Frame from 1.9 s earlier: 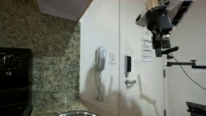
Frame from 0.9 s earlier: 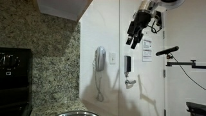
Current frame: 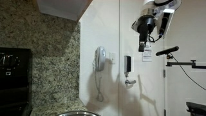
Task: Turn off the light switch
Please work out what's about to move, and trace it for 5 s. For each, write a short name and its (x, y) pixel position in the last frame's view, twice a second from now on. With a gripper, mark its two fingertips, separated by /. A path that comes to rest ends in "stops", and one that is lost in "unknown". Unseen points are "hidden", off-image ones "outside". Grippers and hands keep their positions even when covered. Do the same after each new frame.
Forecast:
gripper: (141, 51)/(141, 51) (128, 47)/(128, 47) (122, 47)/(122, 47) (125, 54)/(125, 54) (125, 56)/(124, 56) (124, 60)/(124, 60) (124, 60)/(123, 60) (123, 61)/(123, 61) (115, 59)/(115, 59) (115, 59)/(115, 58) (119, 61)/(119, 61)

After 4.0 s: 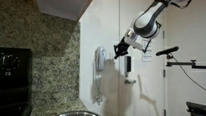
gripper: (115, 59)/(115, 59) (115, 59)/(115, 58) (119, 61)/(119, 61) (114, 59)/(114, 59) (113, 60)/(113, 59) (114, 60)/(114, 60) (116, 63)/(116, 63) (124, 65)/(124, 65) (121, 57)/(121, 57) (118, 54)/(118, 54) (117, 54)/(117, 54)

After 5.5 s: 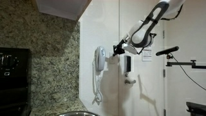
gripper: (114, 55)/(114, 55) (117, 58)/(117, 58) (116, 59)/(115, 59) (113, 60)/(113, 60) stops

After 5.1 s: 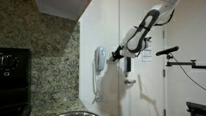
gripper: (114, 61)/(114, 61) (114, 61)/(114, 61) (115, 60)/(115, 60) (115, 60)/(115, 60) (114, 62)/(114, 62) (115, 62)/(115, 62) (114, 61)/(114, 61) (114, 61)/(114, 61) (115, 59)/(115, 59) (118, 55)/(118, 55) (118, 53)/(118, 53)

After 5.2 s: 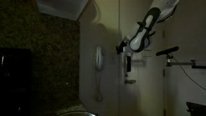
gripper: (118, 53)/(118, 53) (119, 54)/(117, 54) (121, 55)/(116, 55) (122, 55)/(116, 55) (125, 55)/(117, 55) (130, 54)/(122, 55) (130, 55)/(123, 56) (131, 47)/(124, 47) (135, 43)/(127, 42) stops

